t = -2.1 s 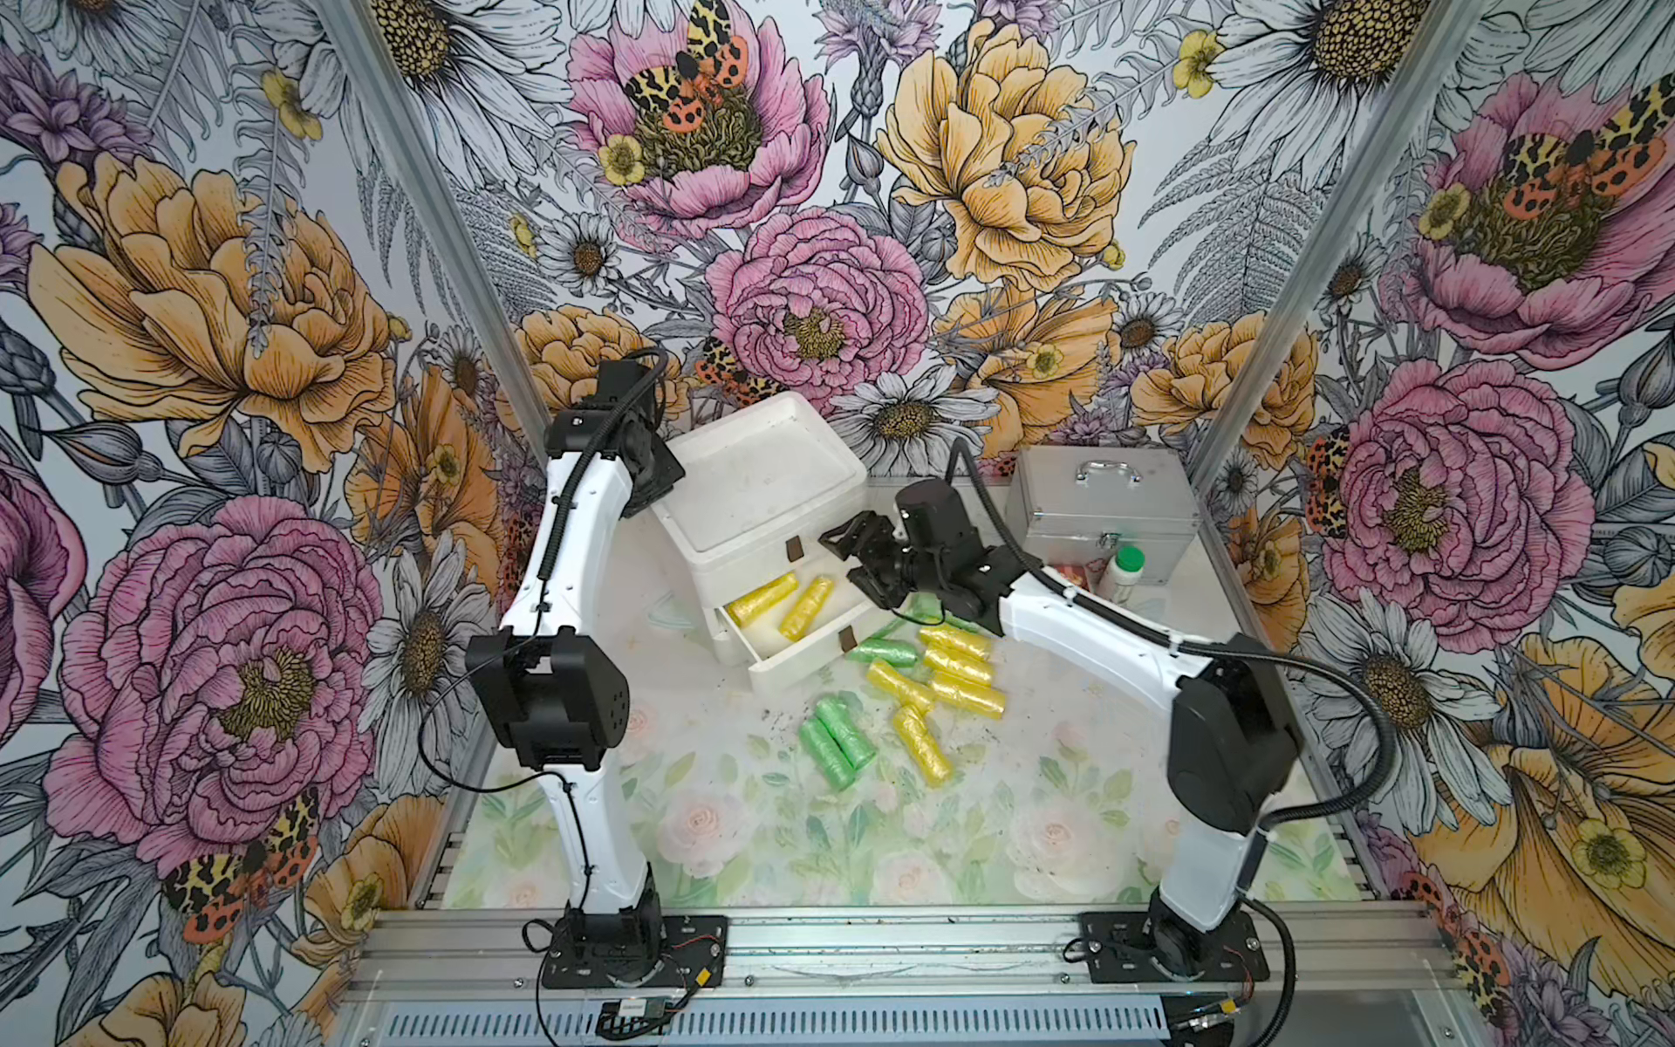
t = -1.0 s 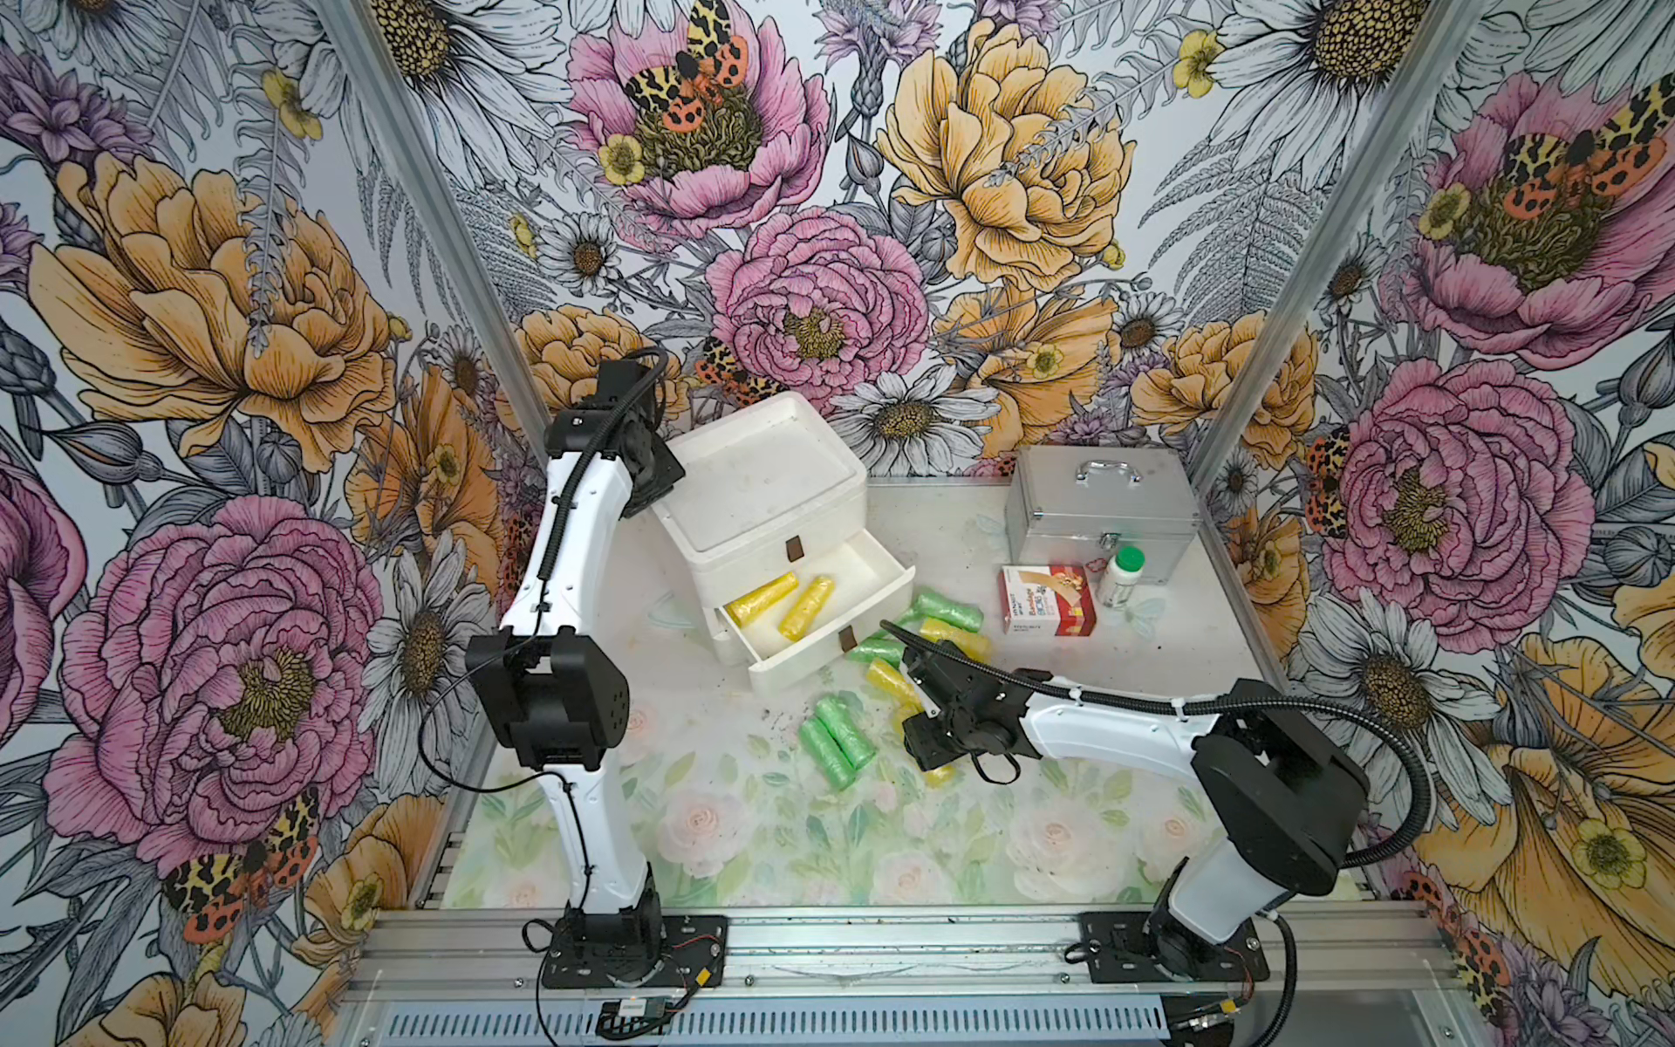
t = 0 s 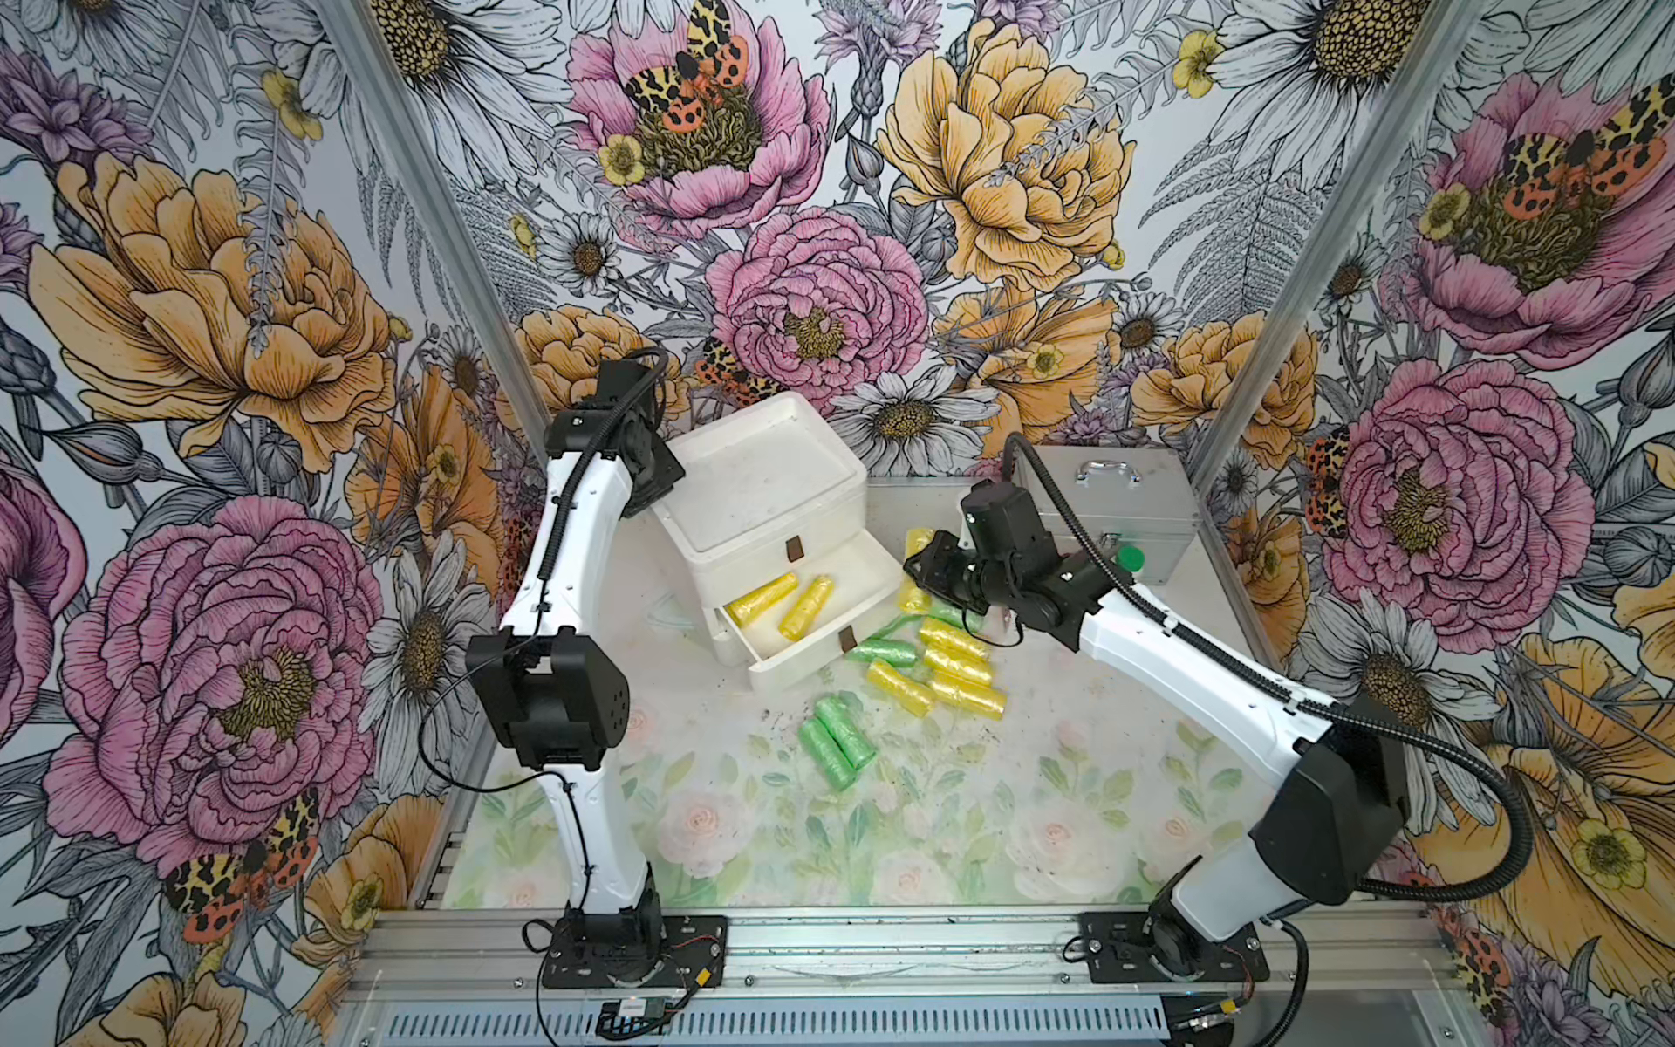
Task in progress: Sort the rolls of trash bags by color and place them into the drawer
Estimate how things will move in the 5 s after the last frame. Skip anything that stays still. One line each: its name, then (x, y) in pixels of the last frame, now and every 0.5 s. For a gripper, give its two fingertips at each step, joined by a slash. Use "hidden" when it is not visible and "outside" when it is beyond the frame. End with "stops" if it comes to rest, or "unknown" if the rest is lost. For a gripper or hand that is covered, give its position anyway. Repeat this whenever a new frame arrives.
yellow trash bag roll: (916, 571) (866, 586) (830, 605) (843, 605) (843, 605) (843, 605) (843, 605) (843, 605) (843, 605) hidden hidden
yellow trash bag roll: (898, 686) (898, 686) (898, 686) (898, 686) (898, 686) (898, 686) (895, 686) (892, 686) (901, 666) (881, 646) (853, 626)
robot's right gripper: (904, 566)/(914, 572) (860, 568)/(868, 578) (831, 558)/(851, 589) (890, 552)/(916, 578) (917, 668)/(946, 656) (896, 695)/(923, 674) (889, 695)/(913, 674) (888, 698)/(898, 689) (903, 682)/(910, 675) (864, 582)/(873, 580) (850, 563)/(860, 571)

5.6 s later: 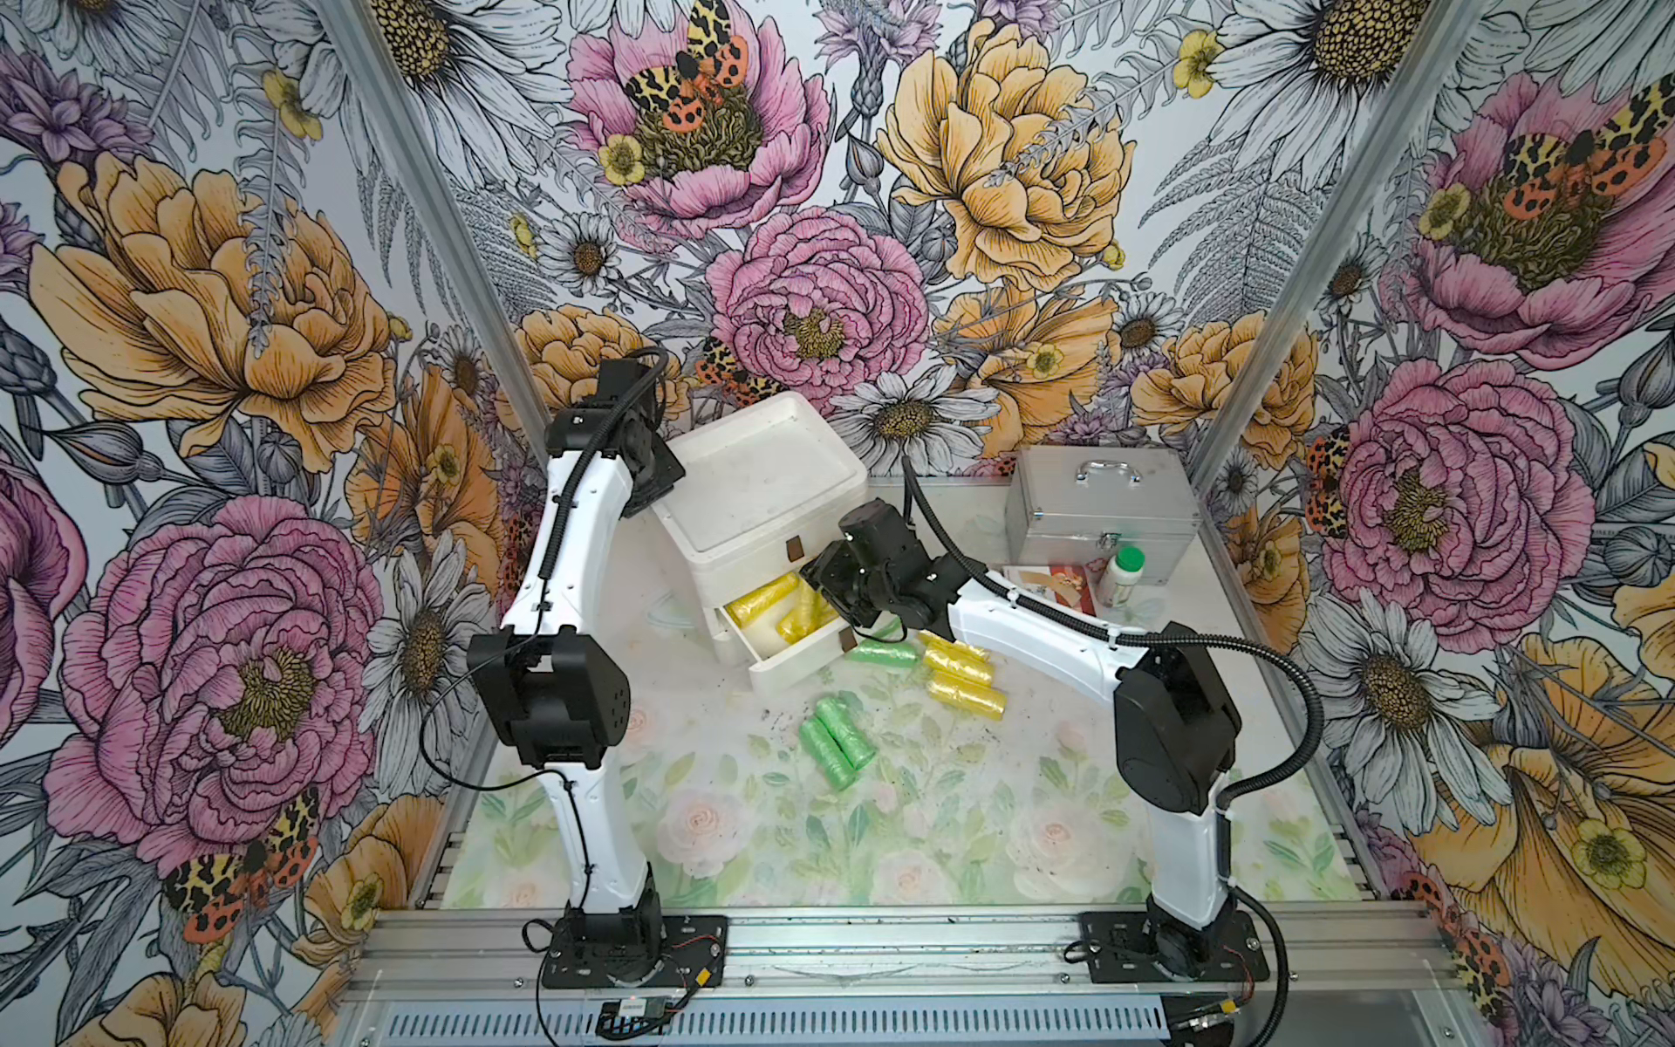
robot's right gripper: (804, 568)/(828, 592) (742, 529)/(785, 555) (733, 514)/(782, 529) (651, 447)/(706, 459) (652, 427)/(704, 442) (775, 471)/(826, 487) (954, 529)/(1003, 550) (962, 643)/(1007, 652) (944, 696)/(986, 683) (943, 698)/(982, 679) (955, 699)/(963, 695)

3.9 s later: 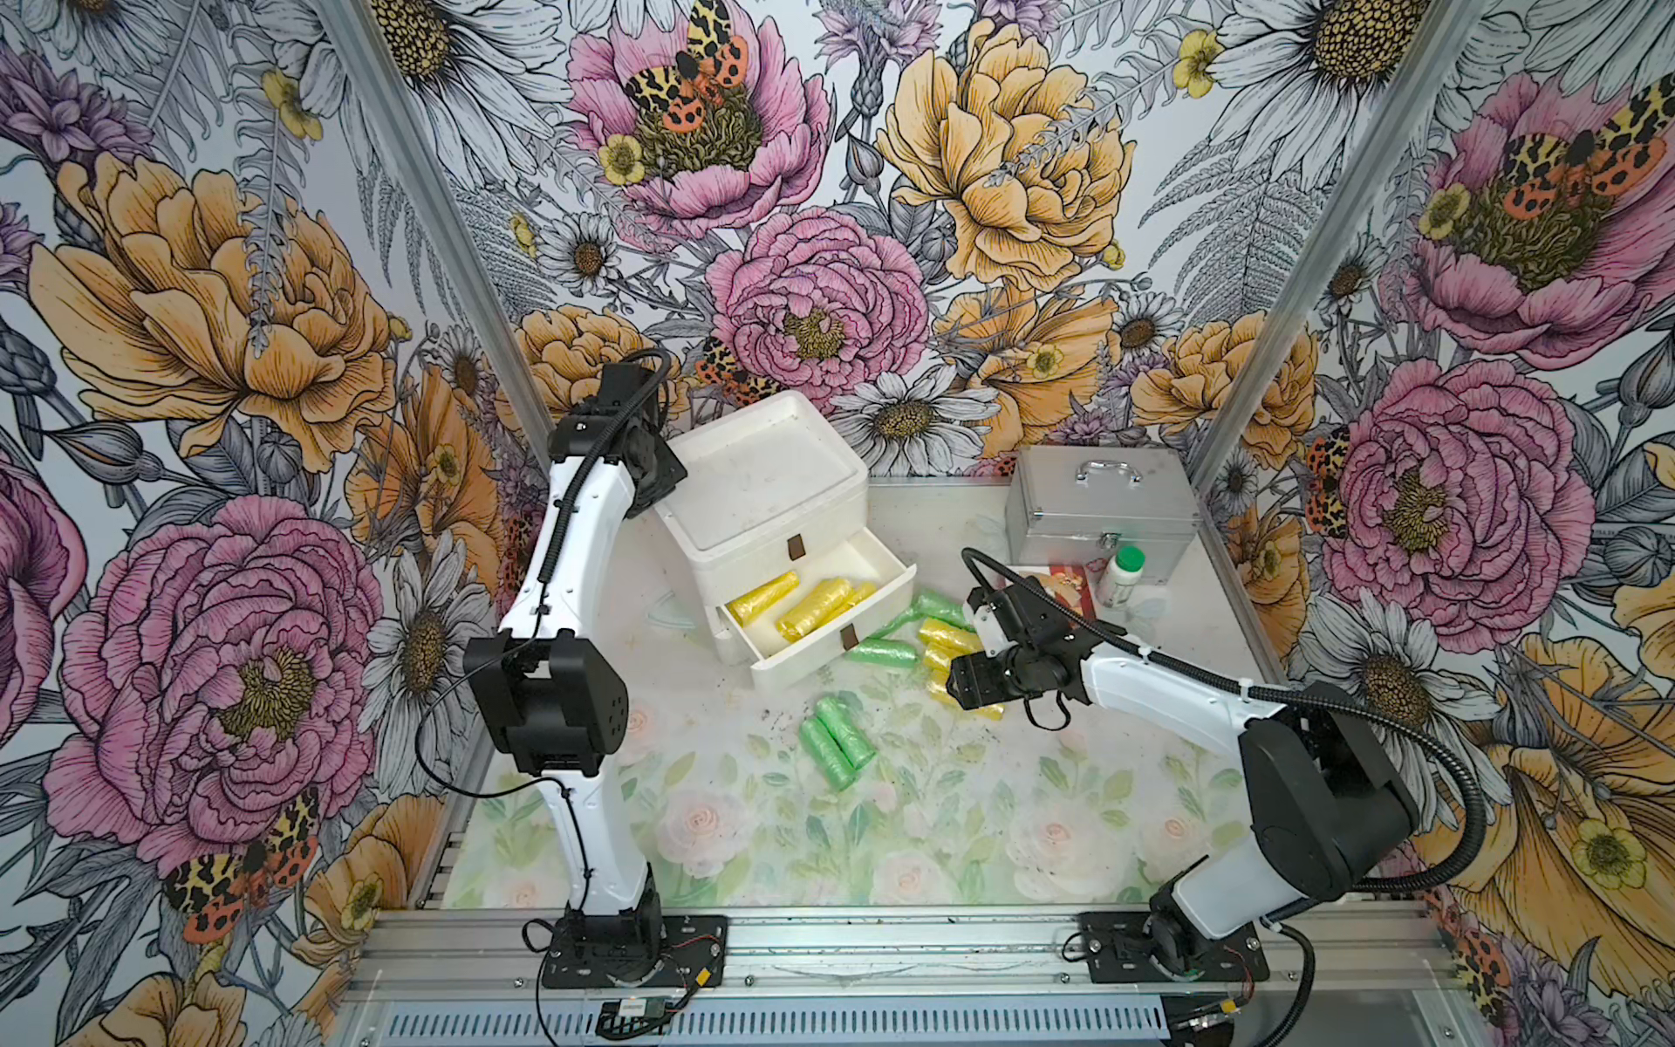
yellow trash bag roll: (966, 696) (967, 698) (965, 693) (919, 607) (853, 535) (810, 533) (800, 564) (784, 596) stops
robot's right gripper: (948, 689)/(992, 680) (943, 695)/(983, 677) (956, 699)/(966, 693) (906, 601)/(914, 599) (838, 513)/(842, 518) (795, 529)/(796, 536) (795, 560)/(797, 570) (794, 560)/(807, 602) (732, 513)/(759, 542) (759, 524)/(812, 507) (977, 599)/(1029, 580)

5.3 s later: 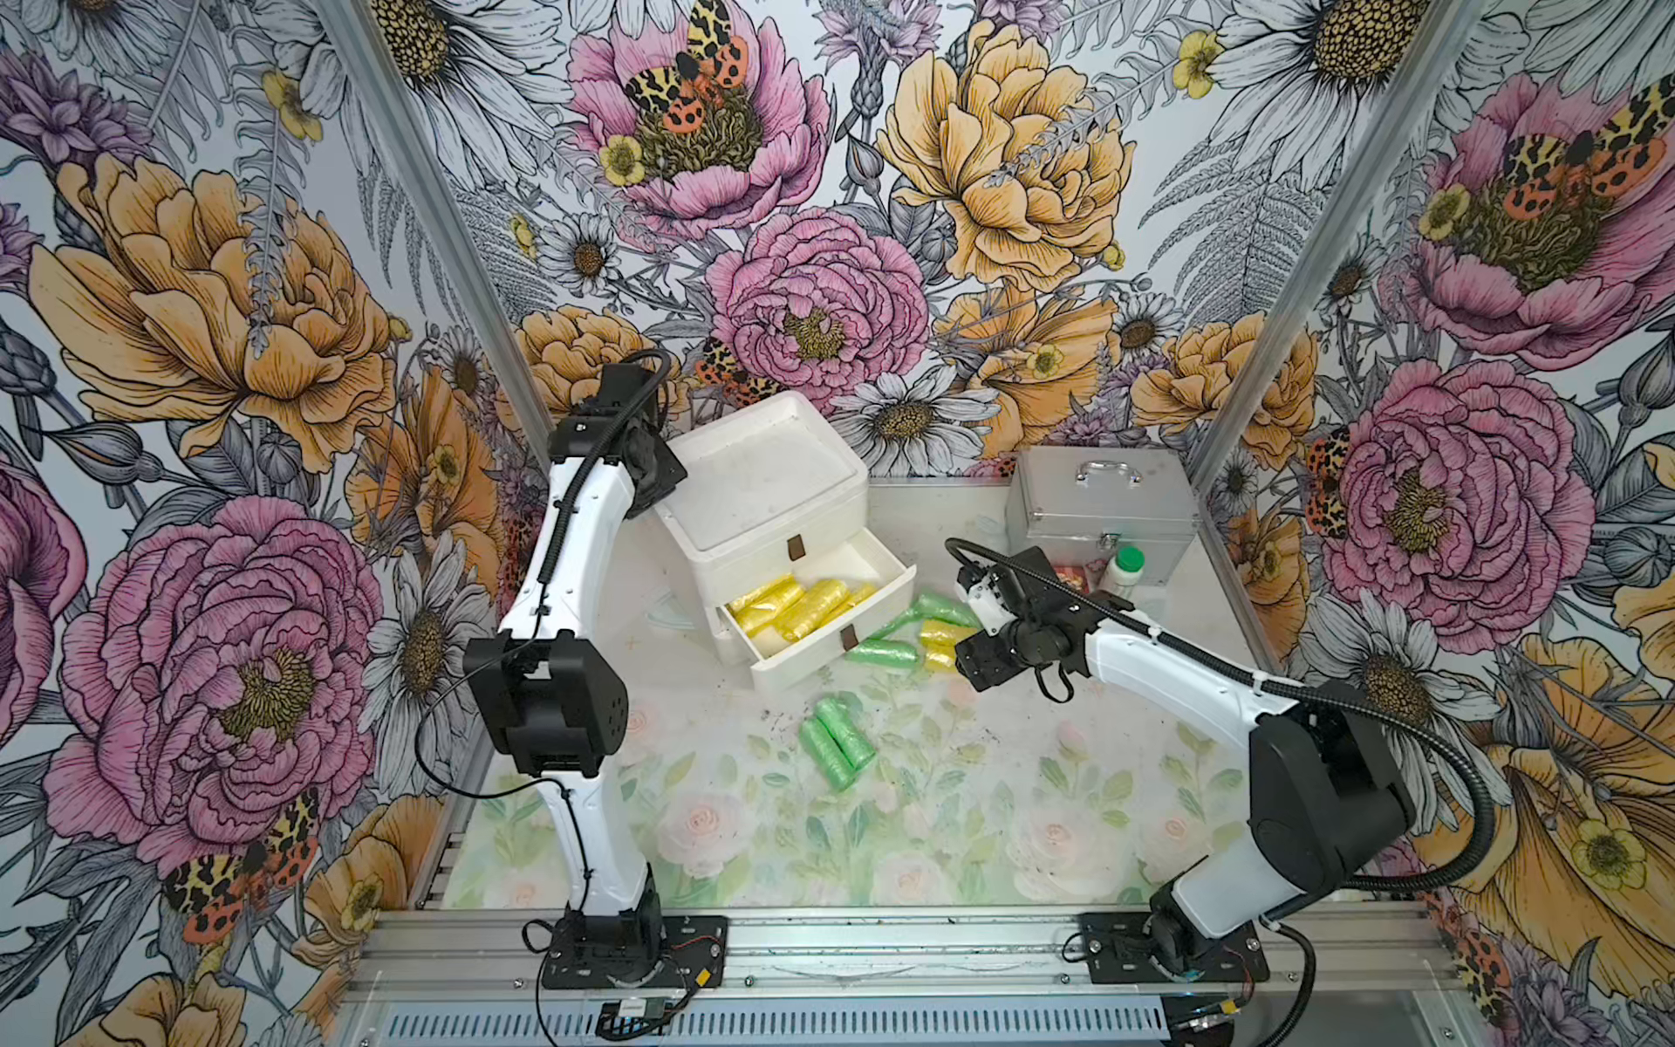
yellow trash bag roll: (960, 660) (955, 660) (953, 660) (953, 660) (951, 666) (946, 669) (920, 639) (883, 592) (845, 544) (830, 560) (827, 568)
robot's right gripper: (961, 666)/(1003, 642) (943, 675)/(977, 651) (940, 670)/(971, 644) (934, 666)/(963, 638) (943, 694)/(971, 670) (953, 689)/(962, 682) (923, 611)/(931, 607) (865, 542)/(871, 548) (832, 547)/(837, 556) (813, 545)/(825, 572) (812, 547)/(830, 583)

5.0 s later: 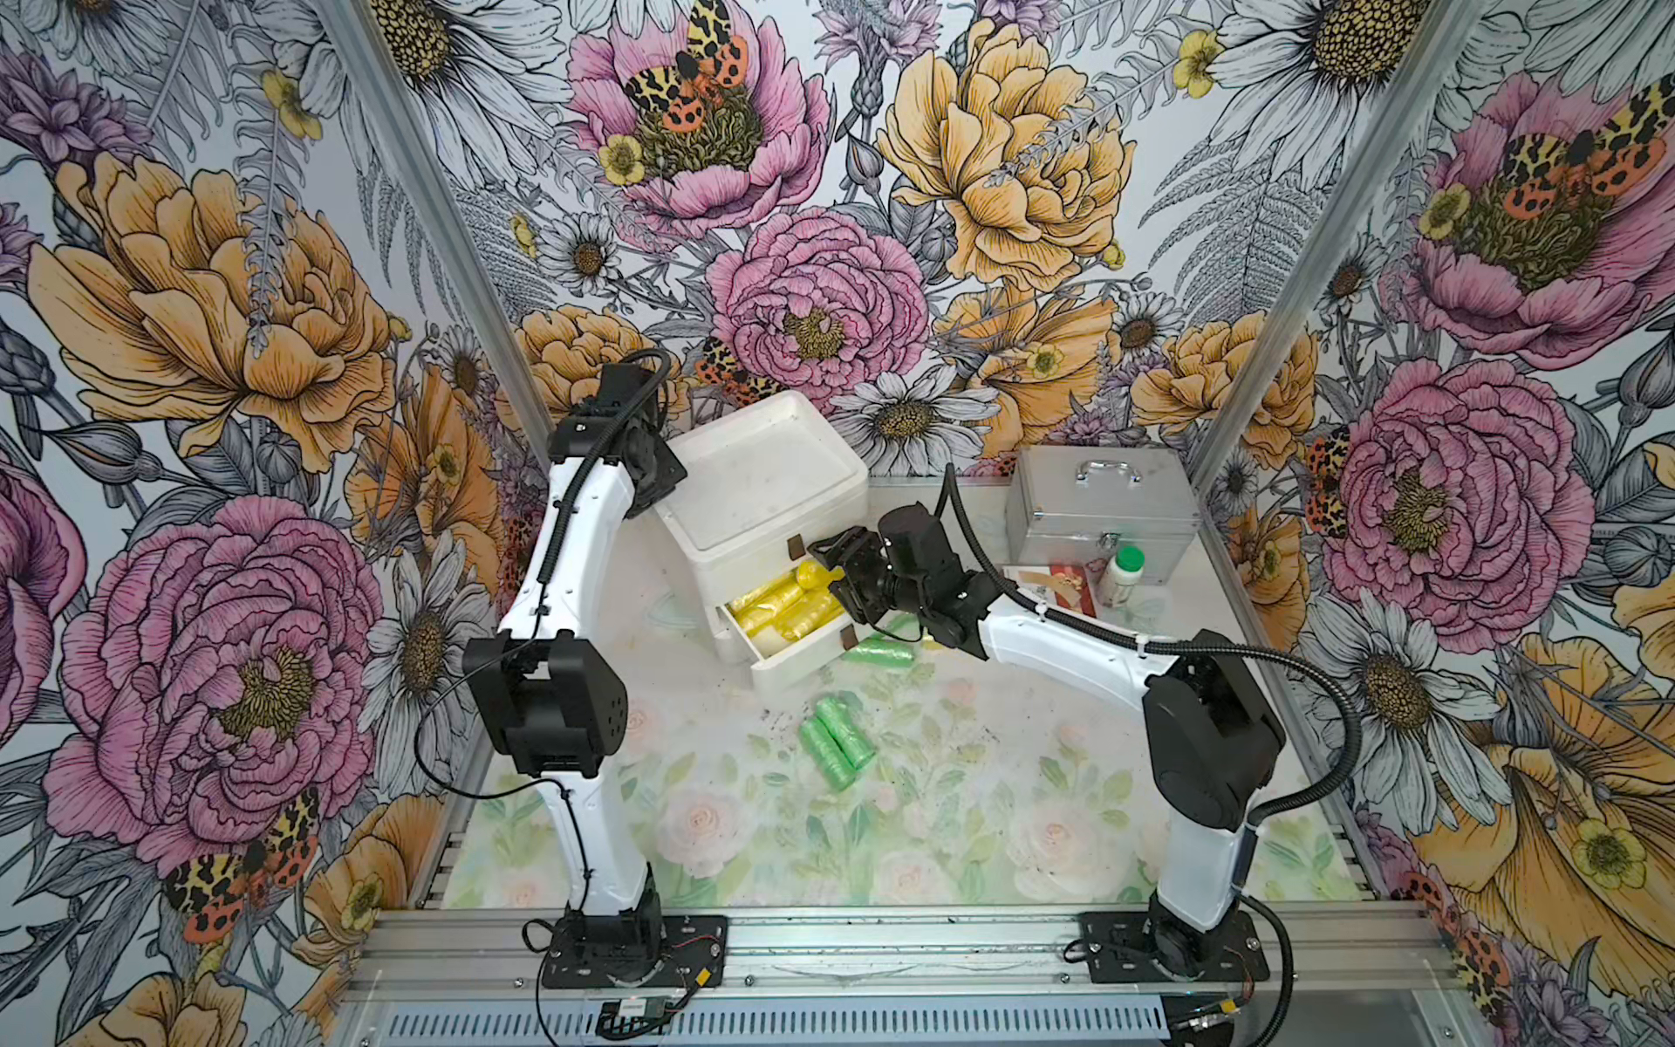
yellow trash bag roll: (955, 633) (955, 633) (955, 633) (955, 633) (955, 633) (969, 618) (935, 566) (874, 547) (852, 566) stops
robot's right gripper: (812, 547)/(830, 583) (968, 540)/(988, 577) (965, 620)/(985, 662) (960, 608)/(976, 646) (959, 618)/(968, 643) (973, 637)/(976, 644) (959, 543)/(962, 549) (859, 534)/(862, 541) (839, 534)/(860, 573) (844, 526)/(851, 540) (822, 547)/(825, 552)

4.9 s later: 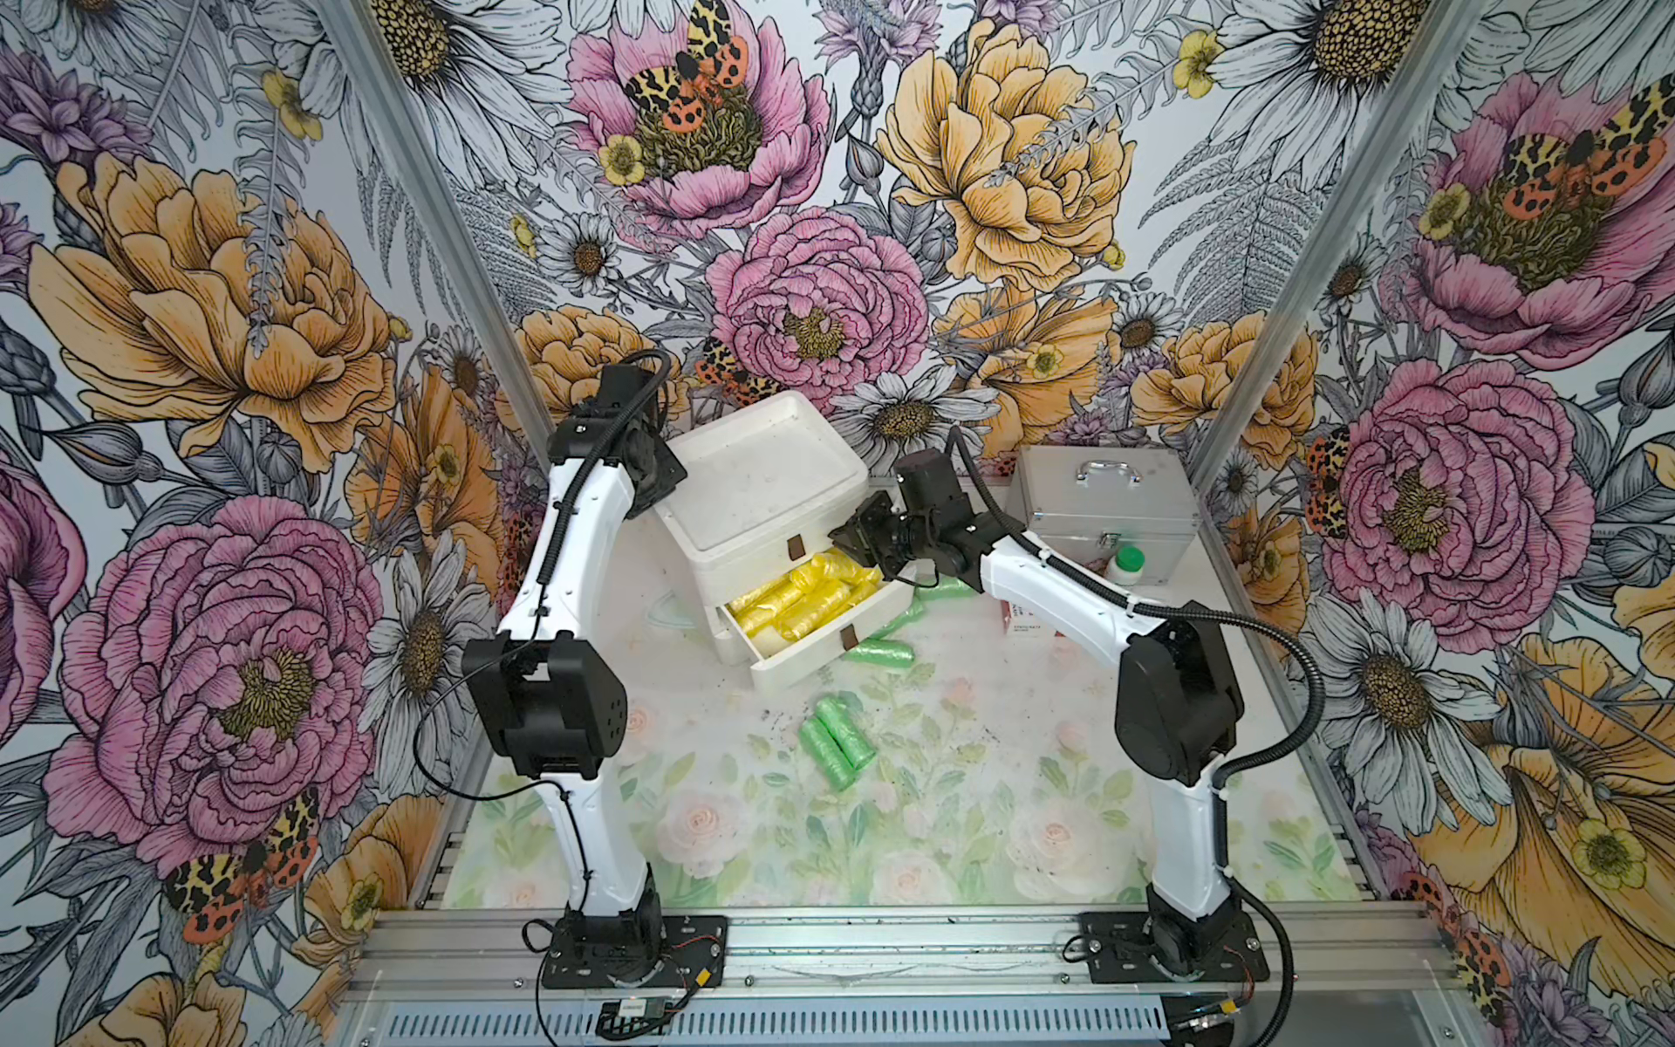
white drawer with brown tab: (814, 605) (814, 605) (814, 605) (814, 605) (814, 601) (811, 589) (800, 577) (789, 564) stops
robot's right gripper: (829, 535)/(832, 541) (816, 572)/(818, 576) (845, 554)/(846, 555) (916, 680)/(917, 680) (872, 638)/(872, 638) (851, 613)/(851, 613) (815, 605)/(815, 605) (807, 576)/(807, 577) (814, 557)/(815, 558) (819, 574)/(841, 594) (813, 591)/(828, 613)

